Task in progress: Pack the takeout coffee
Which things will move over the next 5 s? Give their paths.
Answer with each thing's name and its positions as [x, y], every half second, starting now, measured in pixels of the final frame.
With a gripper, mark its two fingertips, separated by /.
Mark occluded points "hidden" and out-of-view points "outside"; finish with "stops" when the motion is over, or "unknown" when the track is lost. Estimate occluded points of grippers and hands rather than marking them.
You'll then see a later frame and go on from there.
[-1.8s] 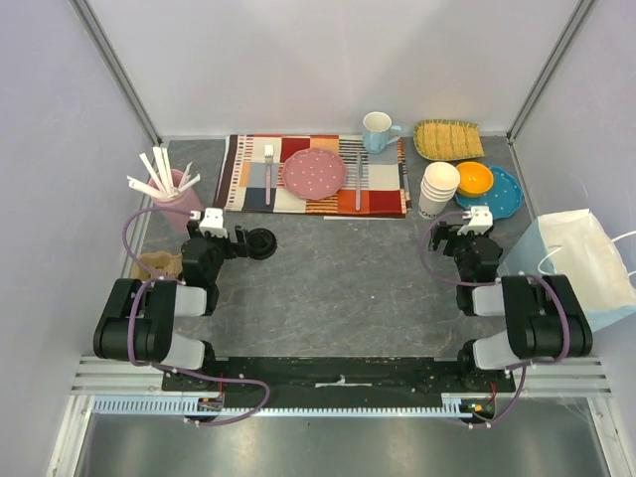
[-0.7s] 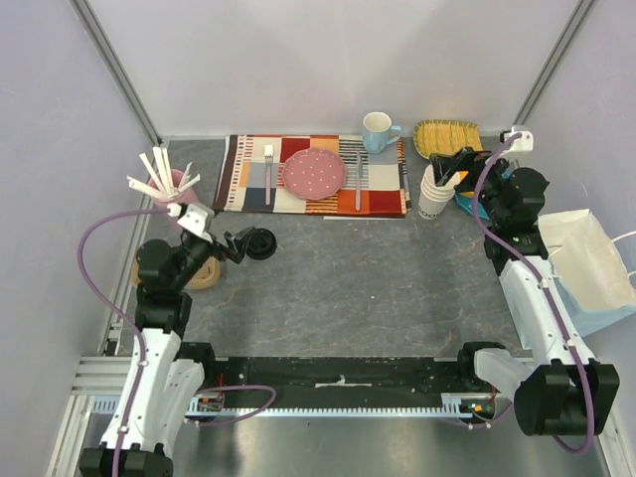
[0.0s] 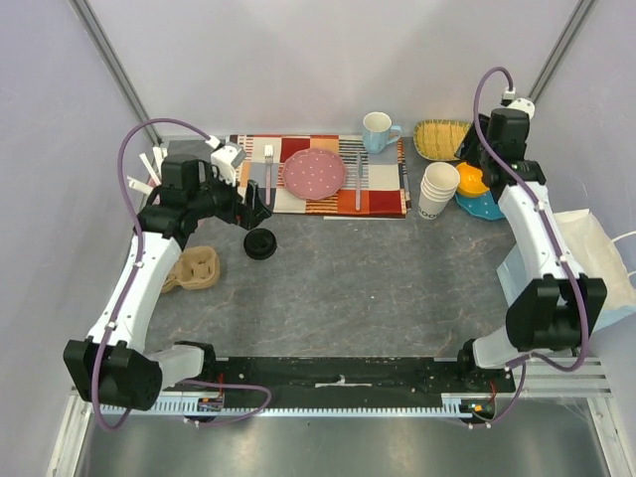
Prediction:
white paper cup: [438, 185] [438, 185] [438, 185] [438, 185] [436, 184] [435, 183] [434, 185] [436, 185] [438, 188] [437, 194] [432, 199]
stack of white paper cups: [436, 194] [436, 194] [436, 194] [436, 194] [434, 193] [433, 192] [434, 194] [436, 195] [438, 197] [437, 203] [430, 209]
robot's left gripper: [244, 199]/[270, 212] [248, 204]/[274, 218] [250, 204]/[275, 218] [253, 203]/[276, 216] [253, 203]/[277, 216] [255, 203]/[278, 217] [256, 203]/[278, 217] [259, 204]/[280, 218] [260, 204]/[281, 218] [263, 205]/[284, 219] [344, 194]/[355, 219]
robot's right gripper: [463, 147]/[483, 155] [461, 166]/[476, 169] [454, 172]/[466, 174] [456, 177]/[460, 178] [454, 177]/[457, 177] [459, 177]/[463, 177] [455, 176]/[455, 176] [458, 169]/[458, 169] [454, 177]/[454, 177] [456, 184]/[456, 184] [451, 192]/[451, 192]

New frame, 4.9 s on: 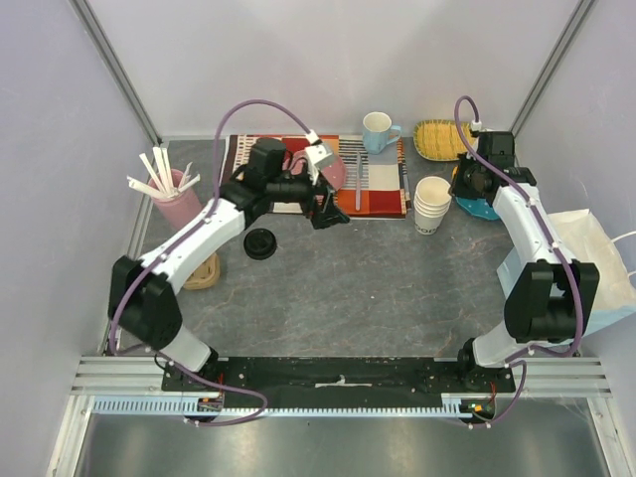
white paper cup: [432, 199] [430, 201] [428, 204] [426, 205] [426, 205] [427, 204] [421, 202] [426, 192] [434, 172] [436, 164] [424, 156]
robot's left gripper: [338, 194]/[350, 219] [403, 196]/[409, 212] [415, 189]/[419, 215] [417, 192]/[420, 219] [416, 198]/[419, 220] [416, 198]/[419, 222] [418, 195]/[421, 222] [419, 194]/[422, 221] [418, 197]/[420, 223] [415, 199]/[417, 225] [409, 184]/[410, 211]
robot's right gripper: [451, 191]/[451, 191] [449, 197]/[449, 197] [447, 199]/[447, 199] [445, 198]/[445, 198] [443, 197]/[443, 197] [443, 196]/[443, 196] [438, 193]/[438, 193] [445, 183]/[445, 183] [459, 158]/[459, 158] [460, 160]/[460, 160] [457, 150]/[457, 150]

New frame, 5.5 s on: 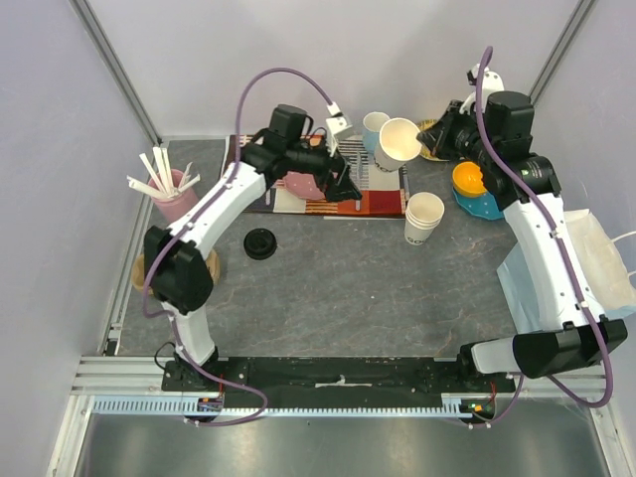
white paper cup: [397, 144] [356, 176] [330, 238] [317, 250] stops
black cup lid: [259, 242] [259, 242] [259, 242] [259, 242] [259, 242] [259, 242] [259, 242] [259, 240] [259, 233] [281, 225] [304, 238]
robot's left gripper: [352, 173]/[362, 197] [291, 205]/[304, 222] [268, 231]/[279, 244] [259, 242]/[269, 256] [260, 240]/[270, 252] [264, 245]/[271, 255] [266, 245]/[270, 250] [268, 247]/[269, 247] [268, 239]/[268, 239] [278, 220]/[278, 220] [311, 256]/[311, 256]
robot's right gripper: [421, 136]/[421, 136] [376, 164]/[376, 164] [346, 234]/[346, 234] [332, 234]/[332, 234] [326, 242]/[335, 239] [321, 236]/[338, 230] [320, 232]/[338, 225] [321, 229]/[338, 222] [322, 227]/[340, 220] [337, 212]/[355, 207] [352, 202]/[370, 200]

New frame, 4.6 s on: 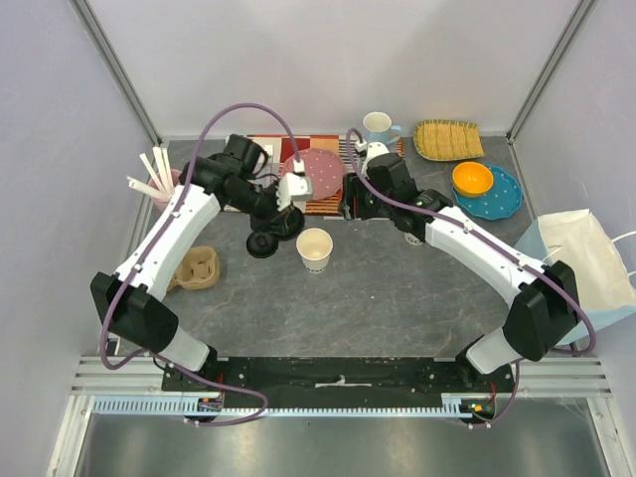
black cup lid: [287, 224] [309, 242] stops
robot's left gripper: [288, 232]/[288, 232] [312, 256]/[312, 256] [319, 250]/[319, 250] [317, 250]/[317, 250] [316, 251]/[316, 251] [315, 252]/[315, 252] [314, 251]/[314, 251] [313, 255]/[313, 255] [314, 252]/[313, 256] [314, 245]/[314, 259] [305, 222]/[305, 222]
robot's right gripper: [341, 207]/[359, 204] [354, 204]/[372, 202] [355, 204]/[374, 202] [356, 204]/[375, 202] [356, 204]/[375, 202] [356, 204]/[375, 202] [355, 205]/[374, 203] [354, 205]/[373, 203] [354, 205]/[373, 204] [353, 206]/[371, 204] [348, 208]/[348, 208]

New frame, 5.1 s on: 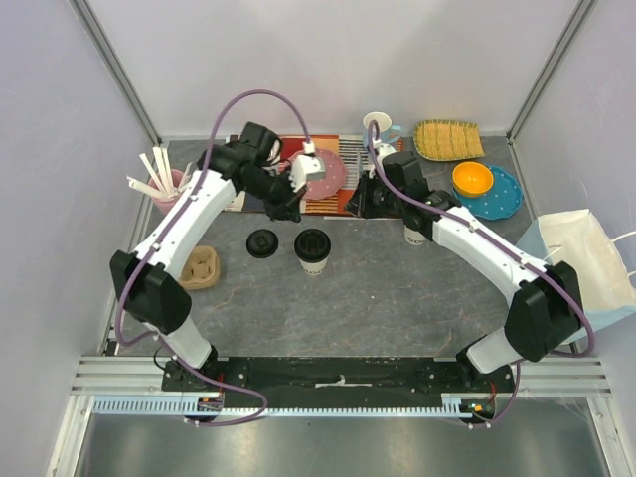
robot's left gripper: [301, 220]/[301, 220] [305, 233]/[305, 233] [307, 247]/[307, 247] [313, 224]/[313, 224] [306, 243]/[306, 243] [308, 227]/[308, 227] [305, 246]/[305, 246] [306, 223]/[308, 224] [236, 210]/[254, 224] [212, 229]/[232, 240] [222, 226]/[241, 239]
robot's right gripper: [344, 209]/[344, 209] [318, 232]/[318, 232] [317, 236]/[317, 236] [314, 227]/[314, 227] [317, 239]/[317, 239] [314, 227]/[314, 227] [319, 242]/[319, 242] [315, 229]/[317, 228] [312, 212]/[338, 205] [461, 161]/[505, 164] [515, 211]/[559, 213]

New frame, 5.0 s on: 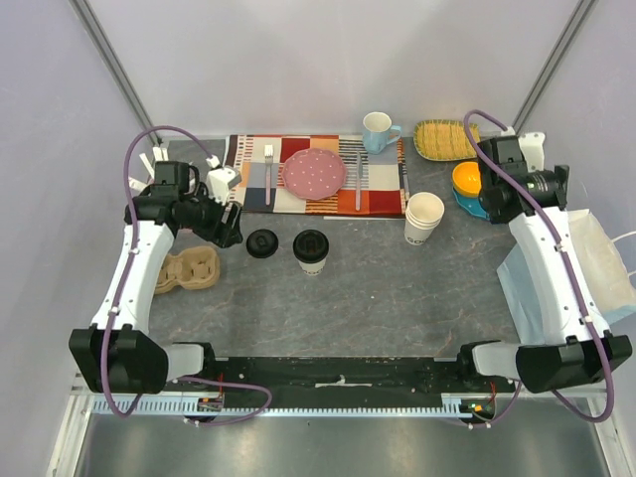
light blue paper bag: [568, 277] [568, 277] [564, 271] [531, 262] [489, 260] [463, 272] [411, 269] [395, 266] stops
robot's left gripper: [222, 226]/[242, 239] [240, 230]/[258, 246] [241, 230]/[259, 246] [240, 225]/[258, 242] [236, 222]/[254, 240] [234, 221]/[253, 239] [222, 223]/[241, 239] [198, 234]/[220, 246] [177, 248]/[201, 254] [160, 258]/[179, 257] [165, 269]/[183, 267]
robot's right gripper: [515, 212]/[560, 214] [524, 222]/[555, 222] [533, 228]/[533, 228] [513, 230]/[513, 230] [451, 238]/[451, 238] [425, 257]/[425, 257] [358, 262]/[358, 262] [345, 269]/[345, 269] [335, 275]/[355, 258] [330, 242]/[359, 220] [321, 244]/[350, 224]

